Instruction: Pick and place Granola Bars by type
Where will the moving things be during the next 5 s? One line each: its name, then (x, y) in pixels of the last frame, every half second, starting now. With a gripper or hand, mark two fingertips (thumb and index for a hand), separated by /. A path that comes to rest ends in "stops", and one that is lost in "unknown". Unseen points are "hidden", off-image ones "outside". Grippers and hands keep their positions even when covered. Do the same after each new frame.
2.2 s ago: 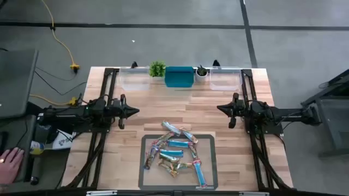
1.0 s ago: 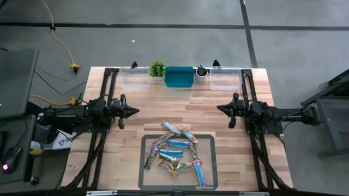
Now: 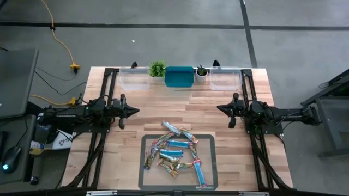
right gripper: (216, 107)/(216, 106) (217, 106)/(217, 105) (221, 97)/(221, 96) (209, 98)/(210, 97) (193, 108)/(194, 106) (178, 118)/(180, 114) (172, 125)/(174, 116) (171, 130)/(174, 120) (169, 132)/(174, 122) stops

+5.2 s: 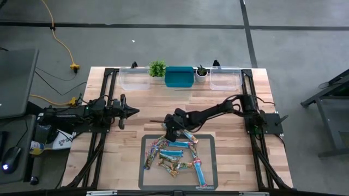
silver and blue granola bar: (171, 129) (171, 129) (172, 129) (170, 125) (165, 117) (161, 105) (166, 79) (191, 53) (217, 26) (231, 42) (230, 64)
right gripper: (169, 134)/(174, 125) (170, 133)/(174, 126) (170, 131)/(173, 126) (167, 127)/(169, 123) (160, 119)/(162, 115) (156, 106)/(158, 102) (161, 80)/(163, 78) (188, 55)/(190, 53) (214, 29)/(216, 28) (228, 44)/(231, 42) (228, 66)/(230, 63)

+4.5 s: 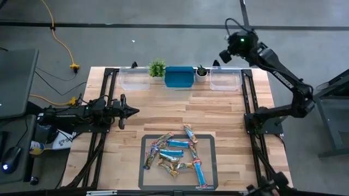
silver and blue granola bar: (231, 42) (230, 64) (230, 69) (227, 71) (223, 78) (222, 78) (224, 83) stops
right gripper: (228, 44)/(231, 42) (228, 66)/(230, 63) (228, 71)/(230, 68) (226, 73)/(228, 70) (222, 79)/(224, 76) (221, 79)/(223, 76) (220, 83)/(225, 73) (216, 78)/(221, 68) (210, 80)/(214, 73) (203, 98)/(204, 92) (194, 119)/(197, 113)

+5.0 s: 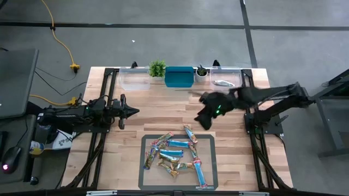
gold and silver granola bar: (190, 134) (190, 134) (190, 134) (190, 134) (190, 134) (190, 134) (191, 134) (191, 134) (184, 134) (172, 130) (171, 112)
right gripper: (194, 119)/(197, 113) (190, 133)/(195, 128) (187, 141)/(194, 135) (186, 138)/(194, 133) (185, 136)/(194, 130) (186, 137)/(194, 131) (189, 135)/(193, 133) (189, 134)/(193, 133) (181, 134)/(185, 132) (170, 130)/(173, 128) (167, 110)/(169, 108)

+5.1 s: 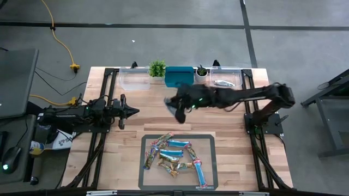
gold and silver granola bar: (171, 107) (197, 66) hidden hidden hidden hidden (221, 77) (220, 78) (219, 79) (219, 79) hidden
right gripper: (166, 105)/(168, 103) (194, 65)/(197, 64) (202, 66)/(205, 65) (210, 67)/(212, 66) (216, 68)/(219, 67) (218, 72)/(221, 72) (220, 76)/(223, 77) (218, 75)/(223, 79) (214, 74)/(224, 81) (210, 77)/(218, 81) (201, 87)/(204, 91)
hand on the right: outside outside outside outside (245, 191)/(246, 181) (245, 188)/(244, 179) (245, 186)/(242, 176) (245, 186)/(242, 175) (245, 186)/(243, 175) outside outside

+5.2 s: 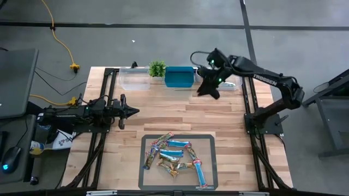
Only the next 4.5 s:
right gripper: (197, 91)/(198, 96) (190, 119)/(191, 125) (190, 136)/(194, 139) (190, 152)/(197, 151) (190, 168)/(200, 164) (191, 170)/(201, 165) (192, 171)/(202, 167) (194, 174)/(204, 170) (193, 173)/(203, 169) (188, 168)/(198, 163)

